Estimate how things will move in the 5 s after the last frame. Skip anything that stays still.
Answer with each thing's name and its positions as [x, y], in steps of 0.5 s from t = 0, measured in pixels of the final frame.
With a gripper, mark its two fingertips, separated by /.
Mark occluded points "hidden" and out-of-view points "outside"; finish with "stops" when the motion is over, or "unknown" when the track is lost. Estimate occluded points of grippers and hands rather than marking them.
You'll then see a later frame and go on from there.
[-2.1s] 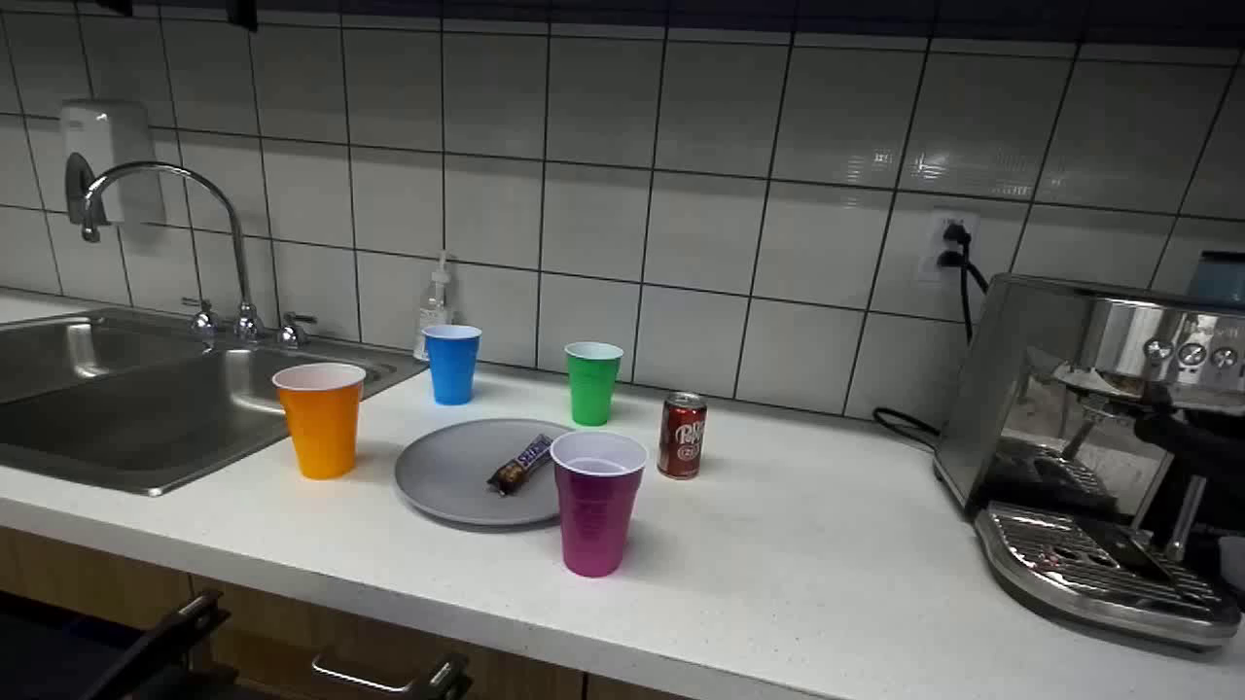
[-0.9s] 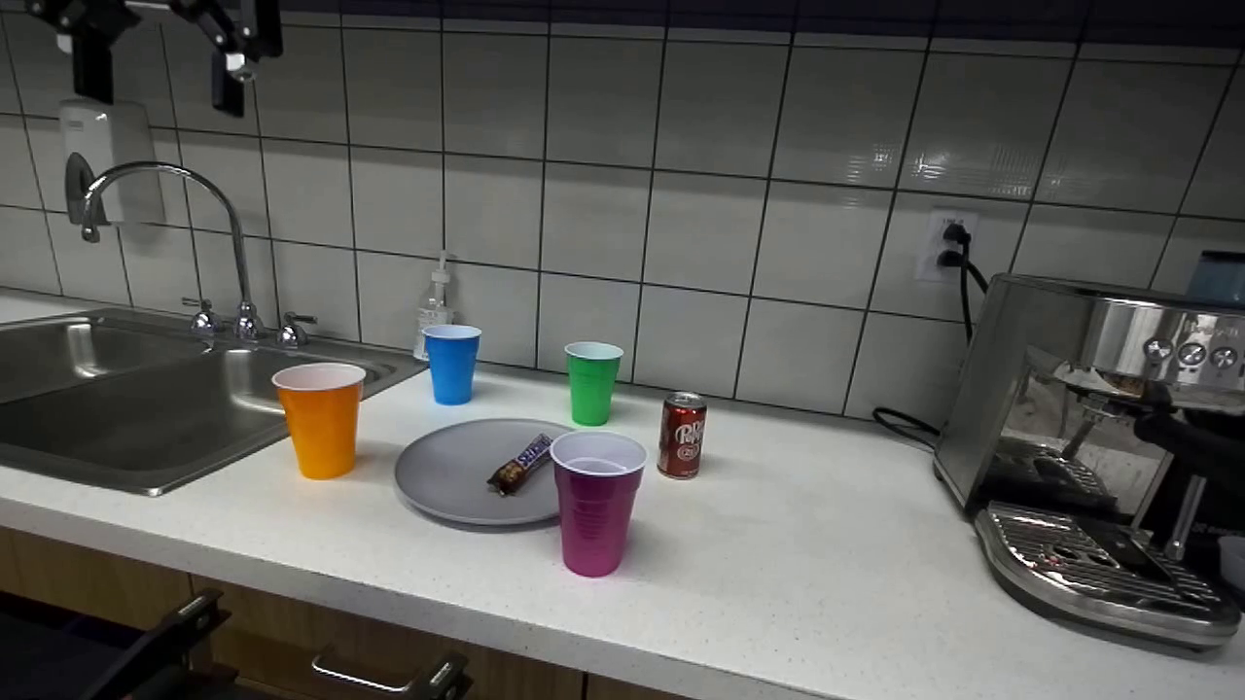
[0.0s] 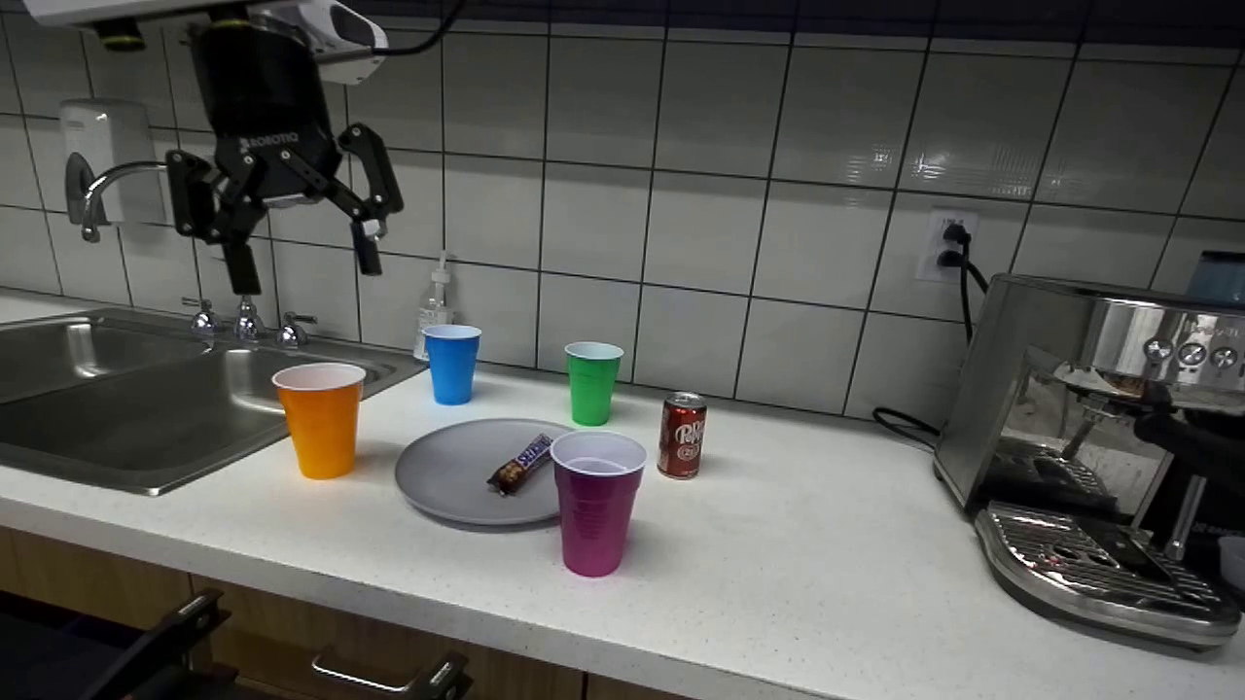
gripper: [369, 273]/[252, 291] [488, 337]/[387, 354] [525, 388]/[435, 395] [538, 416]/[456, 418] [538, 429]/[460, 429] [538, 429]/[460, 429] [536, 451]/[460, 450] [536, 471]/[468, 461] [547, 468]/[484, 456] [543, 473]/[502, 464] [535, 468]/[524, 466]

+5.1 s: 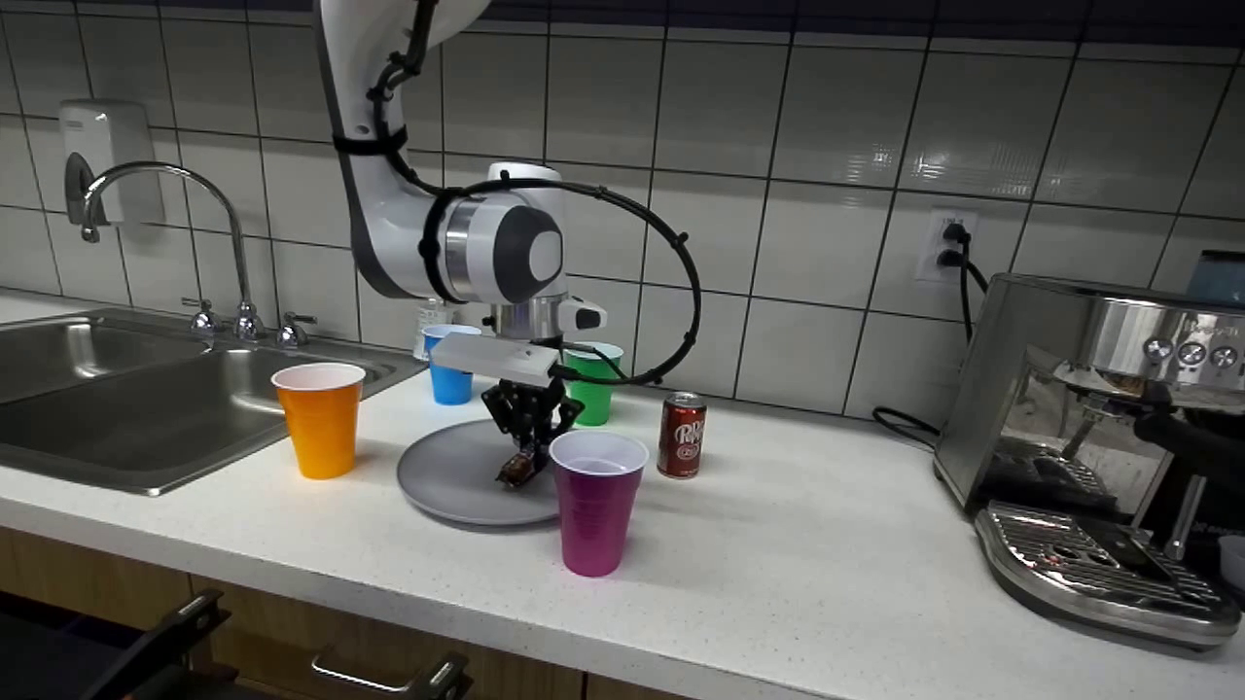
Snickers candy bar: [527, 461] [555, 434] [583, 407] [612, 381] [652, 368] [698, 383] [735, 434] [747, 505] [747, 540] [751, 570] [752, 570]
gripper: [538, 468]/[527, 465] [559, 450]/[548, 448] [584, 417]/[573, 416] [625, 389]/[614, 387] [666, 373]/[654, 372] [710, 388]/[698, 386] [754, 442]/[741, 440] [761, 516]/[748, 512] [761, 553]/[747, 548] [771, 571]/[749, 563] [785, 541]/[720, 520]

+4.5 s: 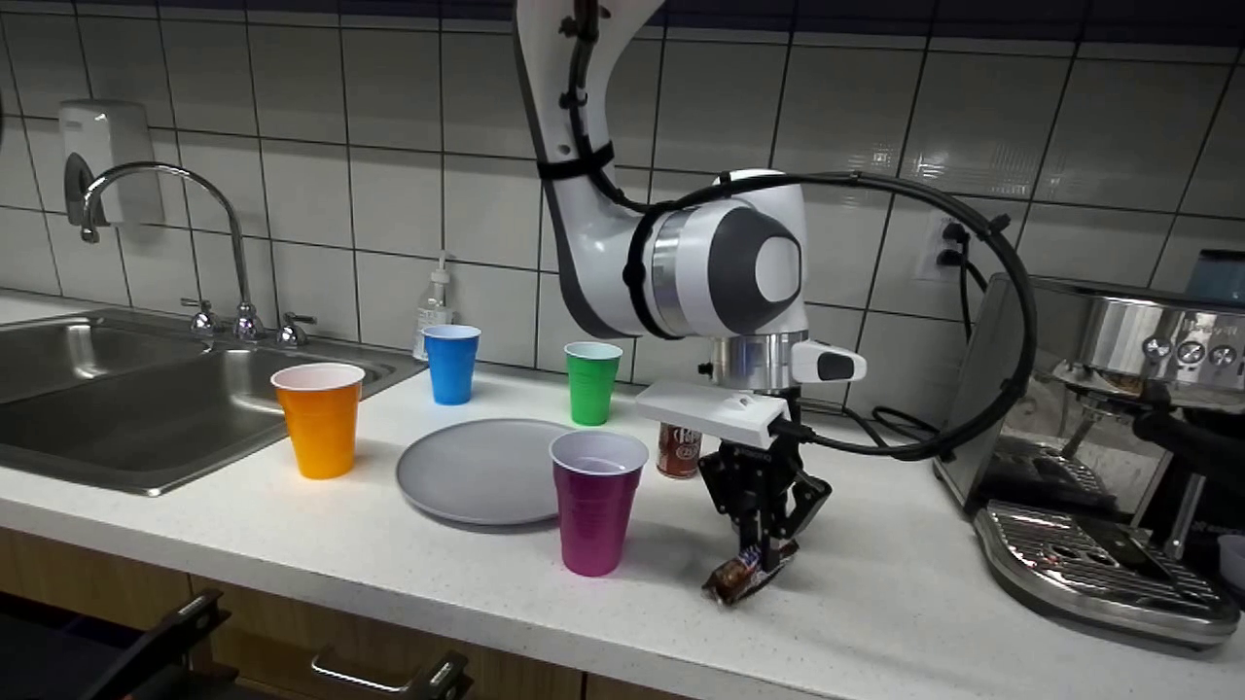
gripper: [769, 571]/[750, 564] [784, 546]/[722, 525] [777, 472]/[701, 455] [761, 420]/[683, 408] [706, 397]/[630, 387] [631, 387]/[558, 379] [610, 385]/[534, 378] [600, 404]/[520, 397] [596, 418]/[516, 410] [586, 463]/[507, 451] [588, 473]/[516, 463]

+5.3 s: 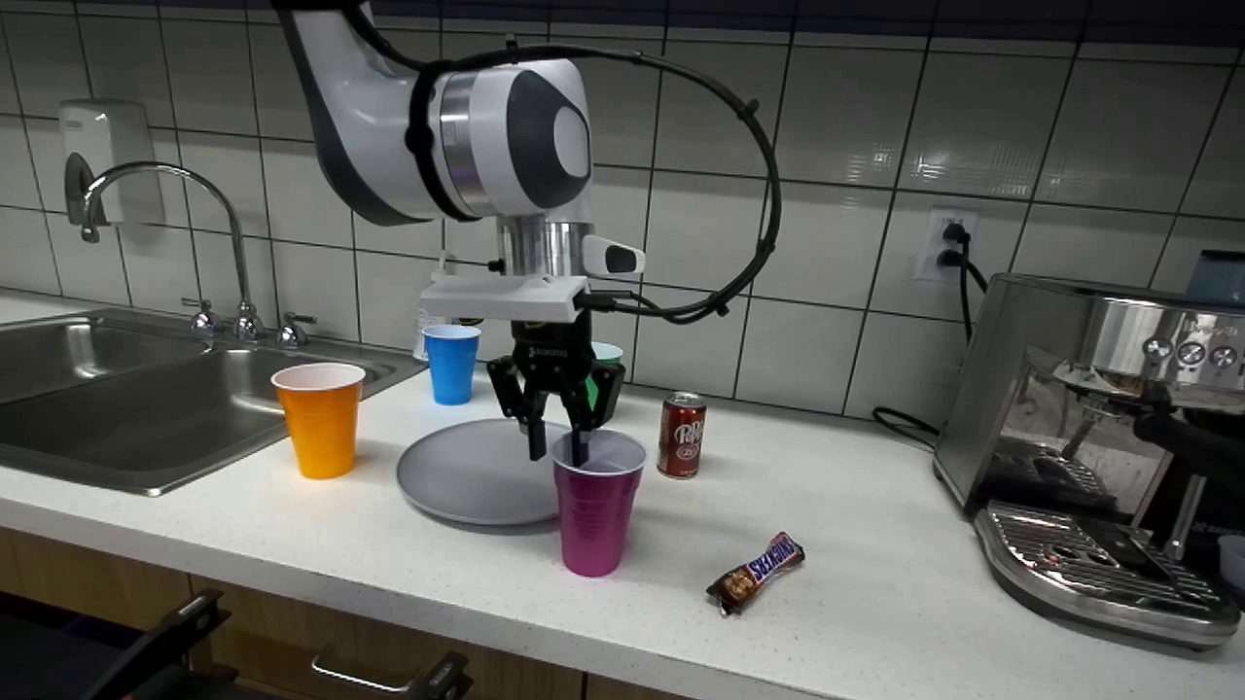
purple plastic cup: [597, 502] [595, 493] [585, 475] [575, 456] [564, 437] [553, 444] [543, 449] stops
gripper: [580, 464]/[536, 459] [563, 458]/[559, 457] [571, 418]/[567, 418] [550, 389]/[547, 389] [532, 407]/[528, 407] [518, 418]/[512, 418] [541, 410]/[493, 410] [555, 391]/[483, 391] [555, 390]/[483, 389] [554, 382]/[483, 382] [525, 364]/[456, 359]

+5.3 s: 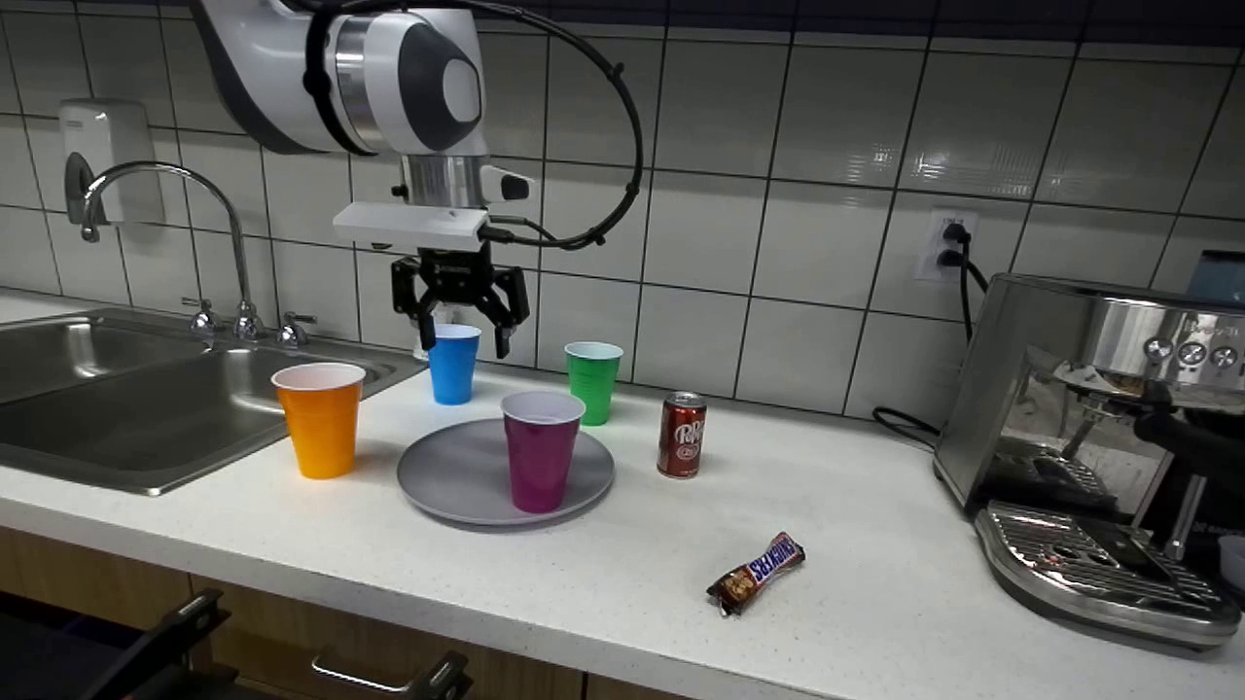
gripper: [501, 355]/[431, 349] [457, 340]/[383, 332] [417, 342]/[337, 333] [398, 353]/[313, 343] [384, 363]/[296, 353] [383, 380]/[295, 370] [395, 385]/[312, 375] [403, 386]/[324, 376] [403, 398]/[326, 387] [385, 404]/[346, 399] [365, 403]/[361, 403]

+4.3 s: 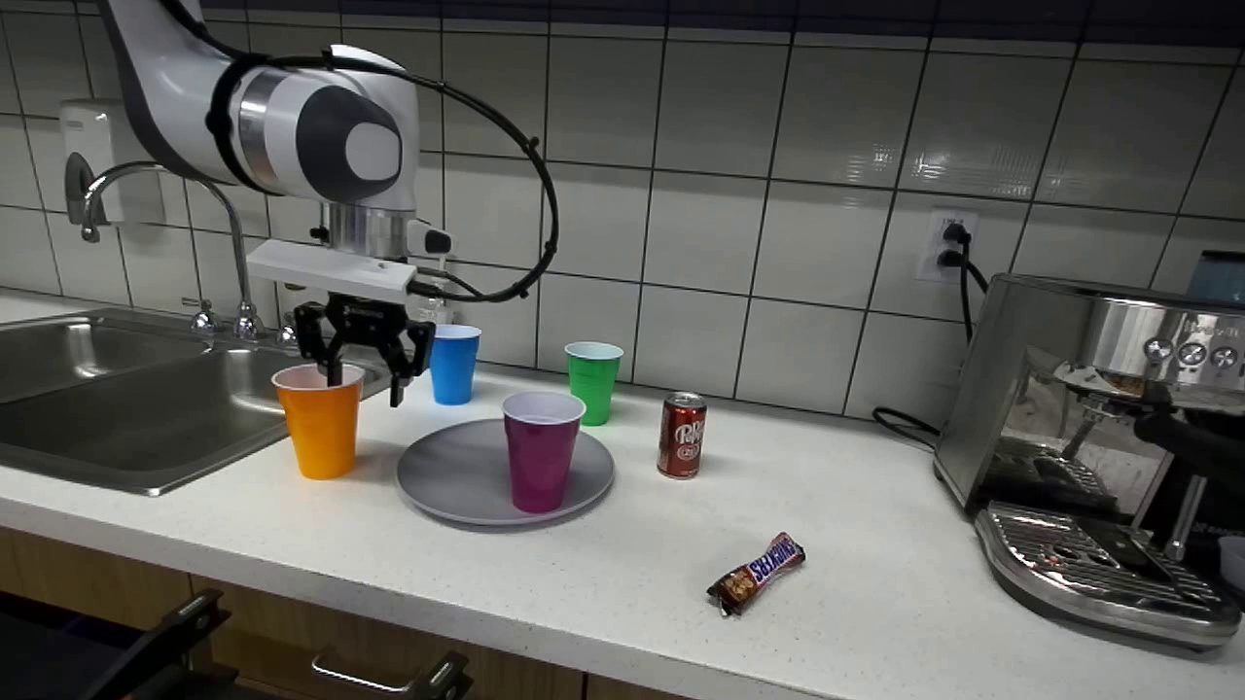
orange plastic cup: [321, 420] [322, 413] [322, 406] [330, 397] [366, 381] [400, 367] [423, 387] [441, 405] [437, 418] [438, 430] [447, 439]
gripper: [396, 402]/[335, 394] [372, 406]/[358, 404] [364, 402]/[361, 402] [363, 377]/[360, 376] [410, 350]/[406, 349] [435, 353]/[432, 353] [458, 372]/[455, 371] [478, 390]/[474, 389] [473, 402]/[470, 401] [472, 415]/[466, 413] [494, 419]/[446, 408]

